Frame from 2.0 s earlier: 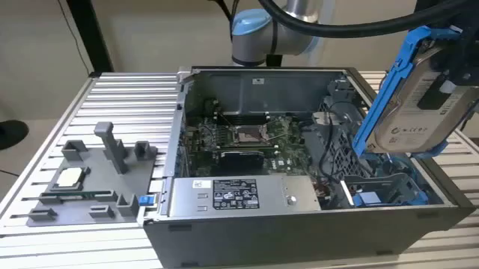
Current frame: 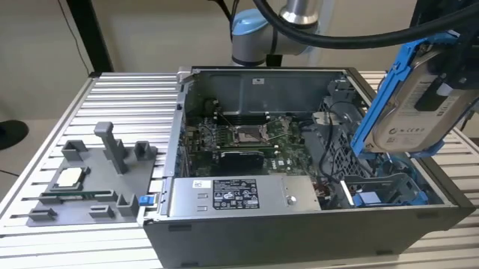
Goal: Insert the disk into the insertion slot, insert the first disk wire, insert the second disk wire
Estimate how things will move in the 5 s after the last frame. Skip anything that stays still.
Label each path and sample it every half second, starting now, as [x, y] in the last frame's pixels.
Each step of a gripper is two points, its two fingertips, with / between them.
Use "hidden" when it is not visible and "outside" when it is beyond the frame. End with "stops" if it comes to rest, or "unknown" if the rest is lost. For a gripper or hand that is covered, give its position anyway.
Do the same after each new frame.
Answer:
hard disk in blue caddy: [421, 101] [425, 104] [428, 108] [431, 111] [432, 115] [429, 119] [426, 124] [423, 128] [422, 130] [420, 132] [417, 137]
gripper: [417, 103]/[417, 103] [423, 106]/[423, 106] [429, 110]/[429, 110] [430, 114]/[430, 114] [428, 118]/[428, 118] [425, 121]/[425, 121] [422, 126]/[422, 126] [419, 130]/[419, 130] [417, 132]/[417, 132] [415, 135]/[415, 135] [413, 138]/[413, 138]

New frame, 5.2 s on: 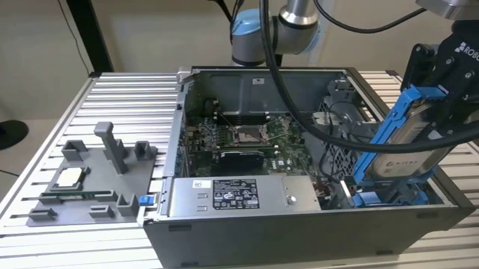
hard disk in blue caddy: [416, 139] [415, 141] [414, 142] [412, 144] [410, 146] [409, 148] [407, 150] [405, 152] [403, 154] [402, 156] [399, 158]
gripper: [412, 140]/[412, 140] [410, 143]/[410, 143] [410, 143]/[410, 143] [409, 144]/[409, 144] [407, 145]/[407, 145] [406, 147]/[406, 147] [405, 149]/[405, 149] [403, 151]/[403, 151] [401, 153]/[401, 153] [399, 154]/[399, 154] [397, 156]/[397, 156]

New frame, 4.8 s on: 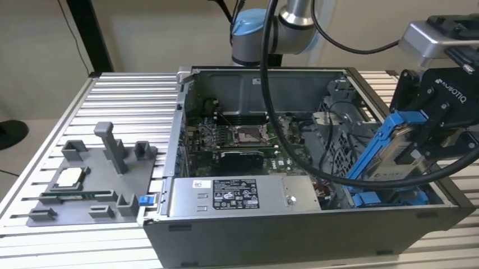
hard disk in blue caddy: [400, 157] [397, 160] [394, 164] [390, 167] [387, 171] [386, 172] [379, 182] [367, 201] stops
gripper: [398, 155]/[398, 155] [395, 157]/[395, 157] [392, 160]/[392, 160] [389, 164]/[389, 164] [387, 168]/[387, 168] [386, 168]/[386, 168] [386, 168]/[386, 168] [377, 141]/[406, 190] [377, 141]/[406, 190] [379, 138]/[408, 187] [382, 132]/[413, 182]

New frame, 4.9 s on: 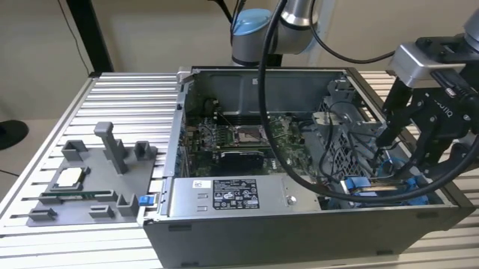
gripper: [381, 133]/[412, 183] [383, 130]/[415, 180] [383, 128]/[416, 178] [384, 128]/[417, 177] [381, 122]/[413, 168] [382, 122]/[416, 166] [389, 147]/[389, 147] stops

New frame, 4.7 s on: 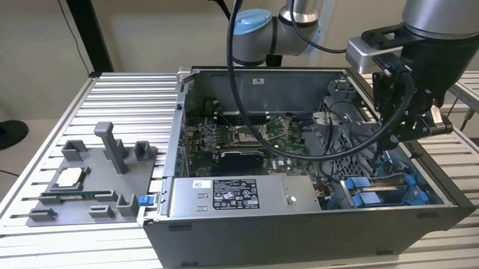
black disk wire with connector: [367, 147] [367, 148] [368, 148] [371, 148] [376, 149] stops
gripper: [386, 144]/[386, 144] [386, 145]/[386, 145] [388, 148]/[388, 148] [393, 152]/[393, 152] [399, 154]/[399, 154] [403, 155]/[403, 155] stops

